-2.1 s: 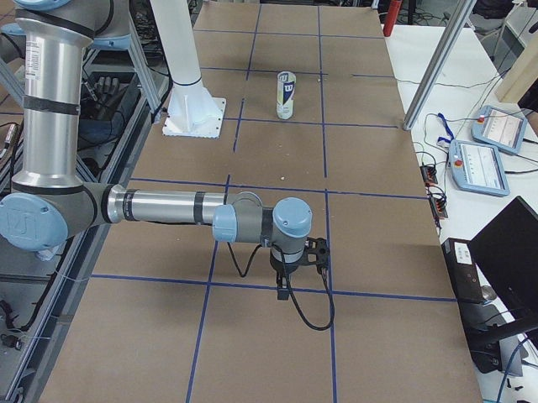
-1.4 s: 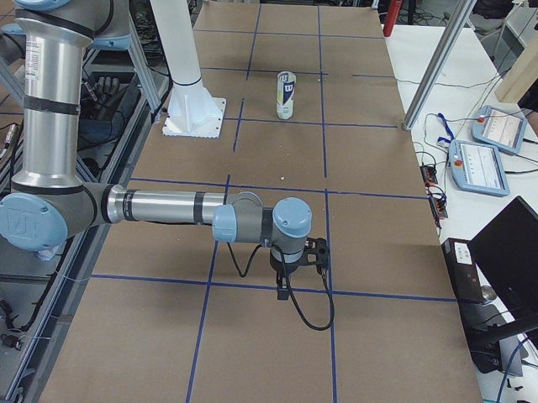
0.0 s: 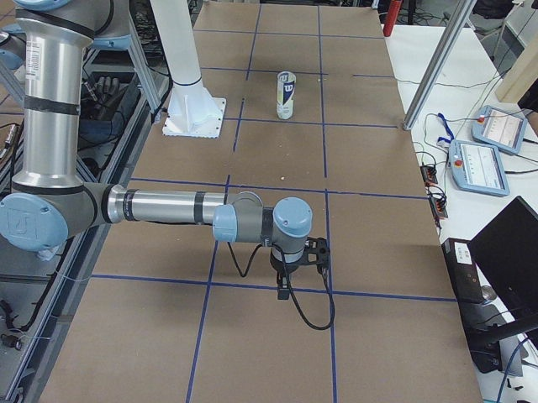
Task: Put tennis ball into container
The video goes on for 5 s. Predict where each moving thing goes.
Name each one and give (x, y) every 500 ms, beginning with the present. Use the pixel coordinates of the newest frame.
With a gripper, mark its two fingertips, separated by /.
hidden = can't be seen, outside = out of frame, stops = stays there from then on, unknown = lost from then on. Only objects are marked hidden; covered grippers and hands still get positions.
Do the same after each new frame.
yellow tennis ball: (288, 79) (288, 79) (288, 79) (288, 79) (288, 79) (288, 79) (288, 79) (289, 78) (289, 76) (292, 57) (291, 49)
robot's left gripper: outside/(312, 5) (313, 20)/(314, 26) (306, 46)/(308, 53) (294, 65)/(297, 74) (288, 72)/(291, 80) (288, 75)/(291, 85) (286, 78)/(288, 87) (285, 80)/(287, 89) (286, 80)/(287, 86) (288, 61)/(290, 67) (287, 50)/(290, 56)

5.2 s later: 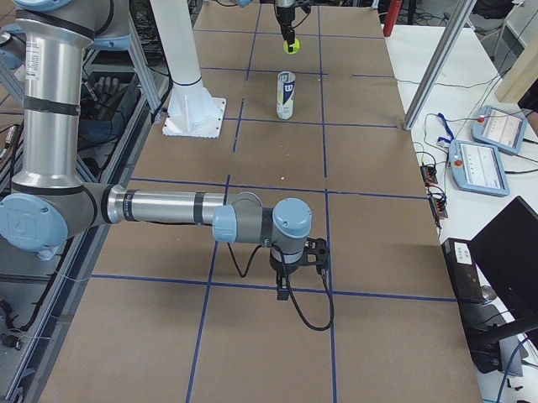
yellow tennis ball: (291, 46) (290, 55) (289, 63) (288, 71) (287, 78) stops
robot's left gripper: (286, 50)/(290, 55) (287, 59)/(292, 65) (285, 69)/(290, 75) (283, 70)/(288, 77) (282, 66)/(289, 76) (281, 64)/(288, 74) (295, 47)/(297, 56) (317, 13)/(315, 23) outside outside outside

